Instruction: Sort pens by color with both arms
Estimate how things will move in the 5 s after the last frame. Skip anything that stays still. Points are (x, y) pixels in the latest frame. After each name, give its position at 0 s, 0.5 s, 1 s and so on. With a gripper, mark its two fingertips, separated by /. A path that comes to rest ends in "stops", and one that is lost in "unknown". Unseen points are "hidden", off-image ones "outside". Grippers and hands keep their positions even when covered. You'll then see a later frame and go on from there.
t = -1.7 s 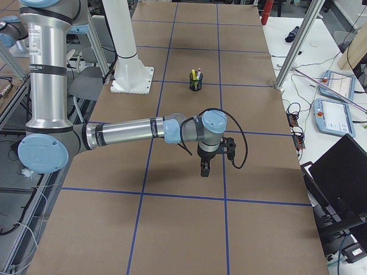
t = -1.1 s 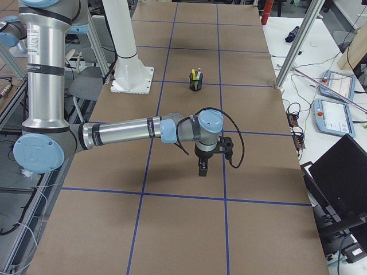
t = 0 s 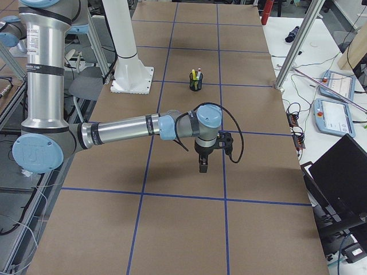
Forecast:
robot's right gripper: (201, 153)/(202, 171) (202, 153)/(202, 170) (202, 153)/(202, 171) (203, 145)/(204, 163) (206, 123)/(209, 139) (210, 90)/(212, 104) (206, 71)/(209, 82) (207, 58)/(208, 66) (202, 60)/(202, 65) (200, 64)/(200, 67) (200, 67)/(200, 70)

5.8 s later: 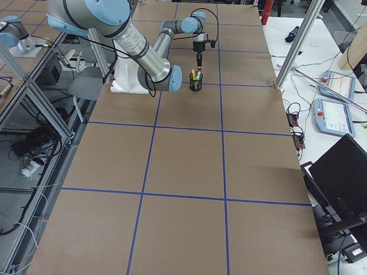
blue highlighter pen: (197, 80) (203, 70) (209, 61) (215, 52) (225, 64) (236, 78) (246, 92) (246, 96) (243, 99) (241, 101) (240, 102)
robot's left gripper: outside/(209, 1) outside/(209, 1) outside/(209, 1) outside/(209, 2) outside/(209, 1) outside/(209, 1) outside outside outside outside/(210, 0) (214, 3)/(214, 7)
robot's right gripper: (199, 70)/(200, 72) (200, 70)/(200, 71) (202, 58)/(202, 58) (214, 43)/(214, 44) (232, 60)/(232, 61) (248, 81)/(248, 83) (245, 89)/(245, 90) (239, 92)/(239, 94) (237, 94)/(237, 96) (236, 88)/(237, 94) (241, 91)/(243, 99)

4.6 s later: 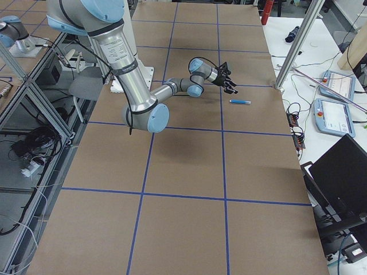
white marker with red cap: hidden hidden hidden hidden (200, 80) (200, 80) (200, 80) (201, 76) (202, 71) (208, 68) (220, 66)
robot's left gripper: outside/(211, 1) (214, 5)/(214, 9) (207, 24)/(208, 30) (206, 45)/(208, 54) (207, 59)/(208, 68) (204, 66)/(205, 74) (204, 69)/(205, 76) (204, 71)/(205, 76) (205, 71)/(205, 73) (208, 57)/(209, 58) (221, 50)/(222, 51)
robot's right gripper: (236, 87)/(237, 93) (243, 94)/(244, 103) (246, 115)/(247, 129) (239, 129)/(241, 145) (233, 137)/(234, 152) (230, 139)/(231, 155) (230, 140)/(231, 156) stops

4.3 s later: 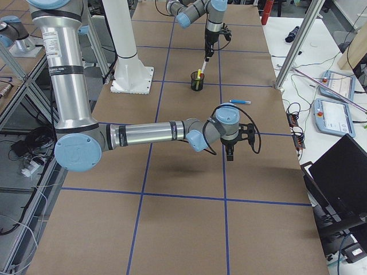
white marker with red cap: (203, 69) (216, 67) (228, 65) (236, 67) (238, 75) (240, 82) (239, 86) (238, 90) (237, 94) hidden hidden
robot's left gripper: (206, 63)/(206, 64) (216, 50)/(216, 51) (231, 55)/(231, 56) (236, 67)/(237, 68) (236, 75)/(237, 76) (237, 78)/(238, 79) (237, 80)/(238, 81) (236, 79)/(238, 83) (235, 75)/(238, 82) (234, 67)/(236, 73) (231, 49)/(233, 54)
robot's right gripper: (229, 141)/(230, 158) (231, 142)/(231, 159) (232, 141)/(232, 158) (232, 140)/(233, 157) (232, 141)/(232, 158) (231, 141)/(232, 158) (231, 141)/(232, 158) (231, 141)/(232, 158) (232, 138)/(233, 155) (232, 123)/(232, 139) (222, 92)/(218, 107)

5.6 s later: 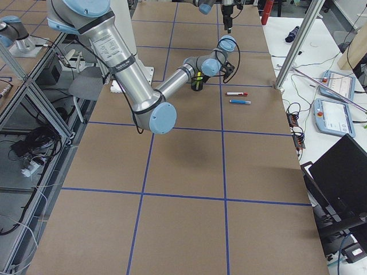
green highlighter pen: (198, 81) (198, 81) (198, 81) (199, 79) (199, 75) (200, 71) (207, 61) (221, 55) (232, 60) (243, 66) (242, 72)
robot's left gripper: (227, 32)/(230, 35) (224, 25)/(227, 28) (225, 25)/(227, 28) (224, 25)/(228, 27) (224, 25)/(227, 27) (224, 25)/(228, 27) (225, 25)/(228, 28) (225, 24)/(228, 26) (219, 20)/(222, 22) stops
robot's right gripper: (212, 73)/(205, 84) (210, 68)/(204, 76) (206, 73)/(200, 79) (204, 75)/(200, 80) (202, 76)/(201, 78) (203, 72)/(201, 74) (208, 57)/(207, 59) (222, 50)/(221, 52) (229, 50)/(229, 52) (239, 57)/(239, 59) (240, 67)/(240, 69)

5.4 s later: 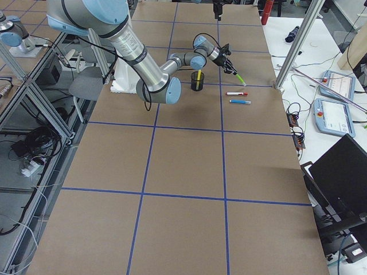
green highlighter pen: (240, 78) (240, 79) (241, 80) (239, 83) (237, 86) stops
robot's left gripper: (217, 19)/(220, 21) (217, 19)/(220, 21) (217, 19)/(220, 21) (217, 19)/(220, 21) (217, 19)/(220, 21) (214, 25)/(217, 26) (201, 46)/(205, 48) (197, 58)/(200, 63) (197, 67)/(200, 71) (197, 69)/(199, 73) (198, 71)/(200, 74)
robot's right gripper: (237, 72)/(237, 74) (236, 74)/(236, 75) (237, 74)/(237, 76) (237, 74)/(237, 77) (235, 66)/(236, 75) (232, 72)/(233, 83) (229, 94)/(229, 107) (227, 114)/(228, 128) (226, 120)/(227, 134) stops

